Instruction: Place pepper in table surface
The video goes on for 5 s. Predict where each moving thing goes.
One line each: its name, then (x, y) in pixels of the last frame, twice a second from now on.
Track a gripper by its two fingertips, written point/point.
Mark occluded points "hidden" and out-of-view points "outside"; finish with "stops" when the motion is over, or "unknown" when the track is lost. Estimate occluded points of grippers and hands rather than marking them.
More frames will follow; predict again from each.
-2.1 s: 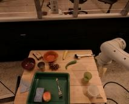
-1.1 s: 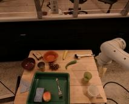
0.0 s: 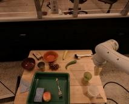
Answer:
robot's right gripper: (96, 75)/(93, 61) (93, 73)/(89, 59) (89, 71)/(85, 58) (86, 69)/(82, 56) (84, 67)/(80, 55) (82, 66)/(78, 54) (80, 66)/(76, 54) (78, 66)/(74, 54) (76, 66)/(72, 55) (75, 67)/(71, 56) (75, 68)/(71, 57)

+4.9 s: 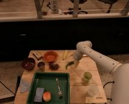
robot's right gripper: (75, 68)/(71, 57) (74, 68)/(70, 58) (74, 69)/(70, 58) (74, 69)/(70, 59) (74, 70)/(70, 59) (74, 70)/(70, 59) (74, 70)/(70, 60) (74, 70)/(70, 60) (73, 70)/(71, 62) (74, 70)/(71, 62) (73, 67)/(72, 65)

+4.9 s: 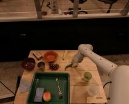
green chili pepper: (71, 66) (71, 66) (71, 65) (72, 64) (73, 63) (74, 63) (74, 64) (75, 65) (75, 66) (76, 68) (77, 70)
robot's right gripper: (73, 67)/(72, 65) (73, 66)/(72, 65) (74, 64)/(73, 63) (74, 64)/(74, 63) (75, 63)/(75, 62) (76, 63)/(75, 62) (76, 64)/(76, 63) (77, 64)/(76, 64) (77, 66)/(77, 65) (78, 67)/(78, 67) (79, 70)/(78, 69)

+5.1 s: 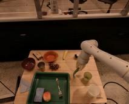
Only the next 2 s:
green chili pepper: (77, 71) (77, 72) (76, 73) (76, 74) (76, 75)
robot's right gripper: (79, 70)/(78, 69) (79, 71)/(78, 71) (79, 73)/(78, 72) (78, 73)/(77, 73) (78, 74)/(77, 73)

